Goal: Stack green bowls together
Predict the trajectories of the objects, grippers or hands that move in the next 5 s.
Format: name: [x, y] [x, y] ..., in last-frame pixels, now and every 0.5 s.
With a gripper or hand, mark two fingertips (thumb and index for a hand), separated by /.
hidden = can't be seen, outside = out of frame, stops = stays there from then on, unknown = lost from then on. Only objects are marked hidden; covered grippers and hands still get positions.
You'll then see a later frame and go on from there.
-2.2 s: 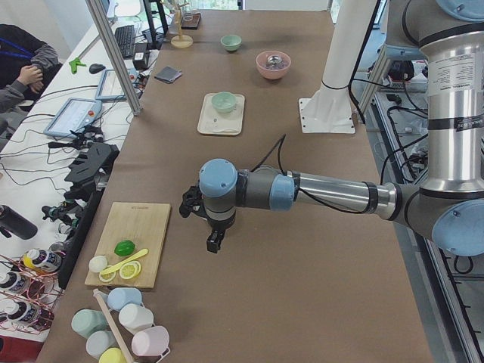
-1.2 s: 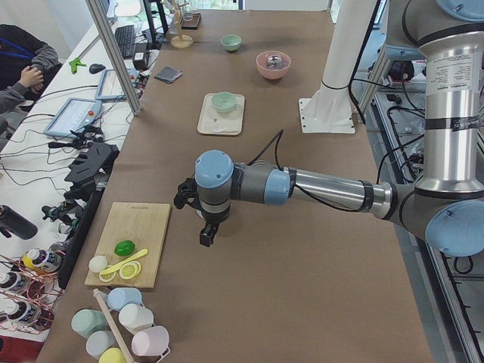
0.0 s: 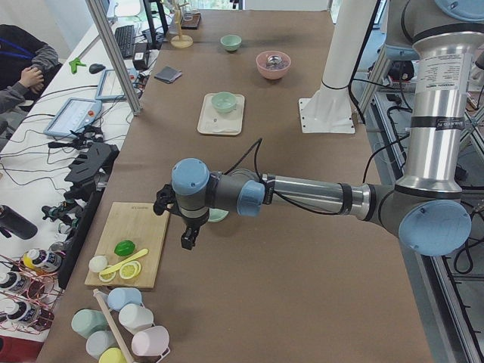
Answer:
green bowl: [214, 207] [214, 207] [214, 207] [214, 207] [214, 207] [214, 207] [214, 207] [214, 207] [214, 204] [212, 196] [211, 188]
robot's left gripper: [192, 244]/[203, 219] [195, 229]/[202, 205] [203, 224]/[208, 202] [201, 226]/[206, 205] [202, 226]/[206, 206] [205, 225]/[209, 208] [206, 225]/[210, 211] [207, 225]/[210, 214] [207, 225]/[210, 216] [209, 220]/[209, 219] [208, 203]/[208, 202]
robot's right gripper: [233, 9]/[231, 3] [230, 16]/[229, 10] [226, 20]/[227, 15] stops

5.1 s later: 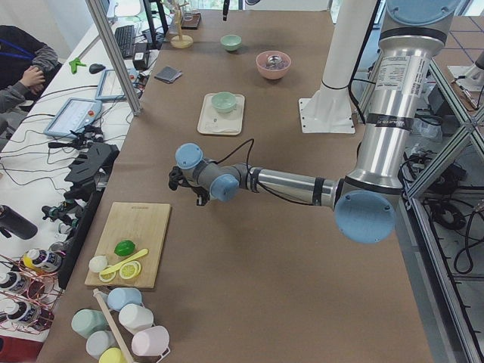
green bowl: [211, 187] [205, 150] [207, 123] [213, 104] [216, 95] [216, 95] [216, 93] [219, 94] [222, 97] stops
hand on the left: [36, 67]/[42, 72] [36, 67]/[42, 72] [25, 65]/[26, 67] [13, 63]/[8, 61] outside outside outside outside outside outside outside
hand on the right: [32, 86]/[37, 93] [32, 86]/[37, 93] [42, 73]/[47, 79] [46, 58]/[49, 62] [18, 58]/[14, 61] stops
robot's left gripper: [207, 199]/[207, 198] [205, 161]/[205, 161] [210, 130]/[209, 130] [218, 113]/[218, 112] [221, 104]/[221, 103] [221, 103]/[220, 103] [222, 101]/[222, 100] [225, 102]/[225, 102] [226, 105]/[226, 104] stops

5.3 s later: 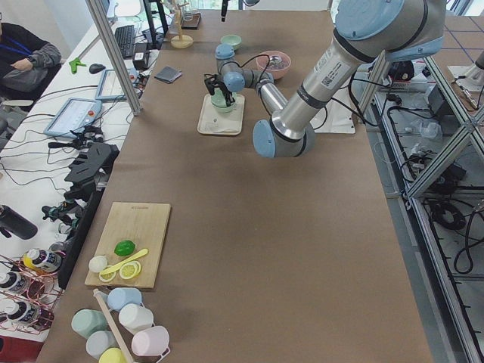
robot's left gripper: [228, 106]/[228, 106] [228, 107]/[228, 107] [229, 109]/[227, 106] [227, 108]/[222, 95] [224, 123]/[222, 108] [213, 155]/[216, 137] [210, 171]/[215, 152] [211, 173]/[215, 154] [211, 173]/[215, 154] [206, 177]/[211, 157] [189, 196]/[198, 174]
robot's right gripper: [223, 22]/[224, 15] [223, 22]/[224, 15] [223, 22]/[224, 15] [223, 22]/[225, 15] [225, 24]/[226, 17] [228, 28]/[229, 21] [229, 35]/[230, 28] [231, 38]/[231, 32] [231, 39]/[231, 35] [230, 38]/[230, 38] [224, 39]/[224, 38]

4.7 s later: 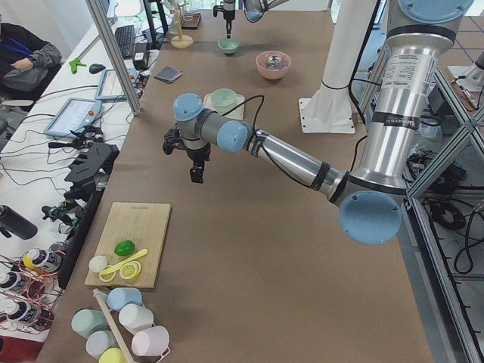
green bowl: [228, 45] [220, 45] [213, 47] [209, 50] [213, 63] [218, 76] [222, 86] [222, 89] [222, 92] stops
robot's left gripper: [201, 182]/[207, 162] [185, 205]/[195, 182] [184, 243]/[198, 217] [190, 251]/[203, 225] [192, 251]/[205, 225] stops
robot's right gripper: [229, 38]/[229, 38] [221, 39]/[221, 38] [212, 36]/[212, 36] [213, 43]/[213, 43] [219, 60]/[219, 60] [225, 74]/[226, 73] [228, 80]/[228, 80] [227, 85]/[227, 84] [227, 87]/[228, 87] stops

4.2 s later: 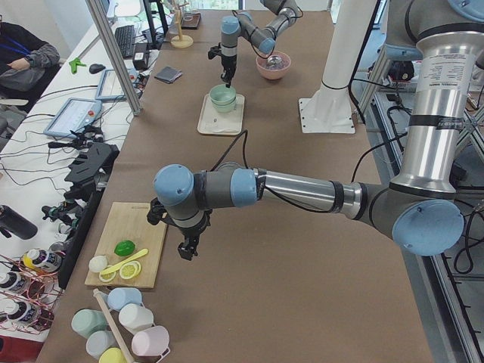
robot's right gripper: [228, 88]/[228, 87] [228, 89]/[228, 89] [228, 91]/[228, 90] [227, 90]/[228, 90] [227, 90]/[228, 89] [226, 90]/[227, 89] [223, 89]/[227, 82] [215, 75]/[218, 66] [210, 44]/[209, 35] [224, 21]/[222, 13] [234, 4]/outside

